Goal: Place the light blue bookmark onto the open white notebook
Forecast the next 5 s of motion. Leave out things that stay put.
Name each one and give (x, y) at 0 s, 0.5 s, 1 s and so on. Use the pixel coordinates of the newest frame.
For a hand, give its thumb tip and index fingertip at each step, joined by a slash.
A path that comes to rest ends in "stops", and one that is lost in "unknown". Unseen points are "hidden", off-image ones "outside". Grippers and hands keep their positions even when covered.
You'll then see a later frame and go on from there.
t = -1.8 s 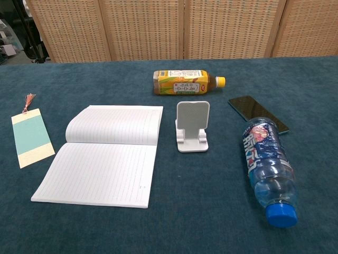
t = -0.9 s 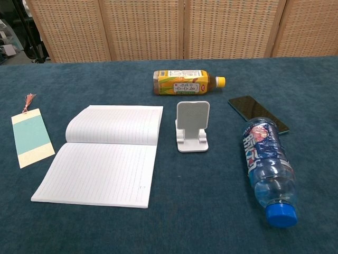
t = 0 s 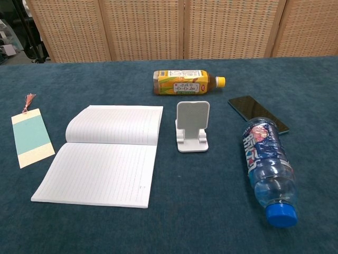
left robot hand: outside outside (0, 116)/(7, 94) (0, 122)/(18, 100) (0, 127)/(30, 106) (1, 132)/(40, 112) (4, 140)/(47, 121) (4, 145)/(48, 127) (4, 146)/(48, 129) (7, 148)/(50, 131) (9, 149)/(51, 132)

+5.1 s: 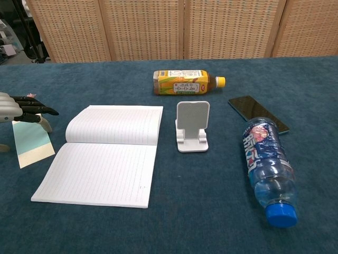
light blue bookmark with tassel: (31, 137) (31, 137) (31, 137) (31, 137) (31, 137) (31, 135) (30, 126) (27, 114) (26, 110) (30, 116) (38, 117)
left robot hand: (9, 149)/(51, 132) (12, 149)/(51, 133) (13, 150)/(52, 134) (15, 149)/(52, 134) (16, 150)/(52, 135) (17, 148)/(52, 134) (16, 138)/(51, 125) (13, 126)/(49, 112) (11, 122)/(50, 108) (15, 126)/(55, 115) (25, 129)/(63, 116)

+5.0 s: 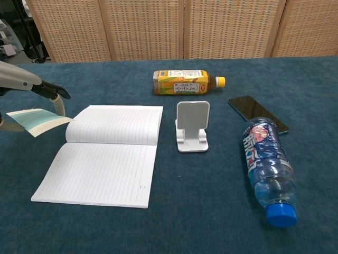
light blue bookmark with tassel: (38, 117) (61, 129) (73, 136) (80, 143) (85, 146) (92, 143) (93, 146) (86, 147) (90, 160) stops
left robot hand: (25, 129)/(63, 116) (50, 139)/(85, 126) (65, 147)/(98, 134) (71, 155)/(103, 143) (77, 158)/(107, 145) (88, 156)/(115, 142) (89, 160)/(116, 145) (84, 159)/(109, 142) (84, 166)/(110, 146) (82, 155)/(111, 133) (64, 141)/(100, 113)

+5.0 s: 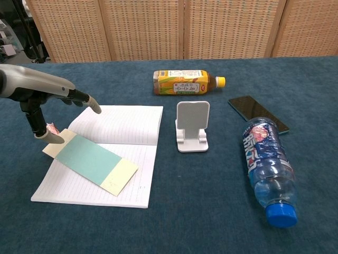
light blue bookmark with tassel: (90, 160) (90, 160) (90, 160) (90, 161) (96, 161) (108, 160) (111, 157) (112, 155) (112, 154) (112, 154) (110, 156)
left robot hand: (64, 141)/(100, 113) (43, 153)/(84, 140) (35, 170)/(79, 157) (48, 177)/(91, 164) (64, 180)/(104, 168) (83, 179)/(118, 166) (92, 175)/(122, 162) (95, 161)/(127, 146) (83, 153)/(120, 143) (80, 158)/(118, 153) (79, 167)/(117, 163)

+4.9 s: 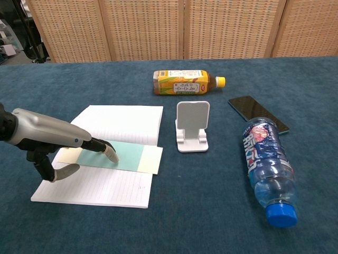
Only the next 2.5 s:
left robot hand: (80, 166)/(117, 162) (77, 170)/(114, 166) (82, 166)/(117, 160) (88, 119)/(125, 107) (12, 82)/(42, 22) outside

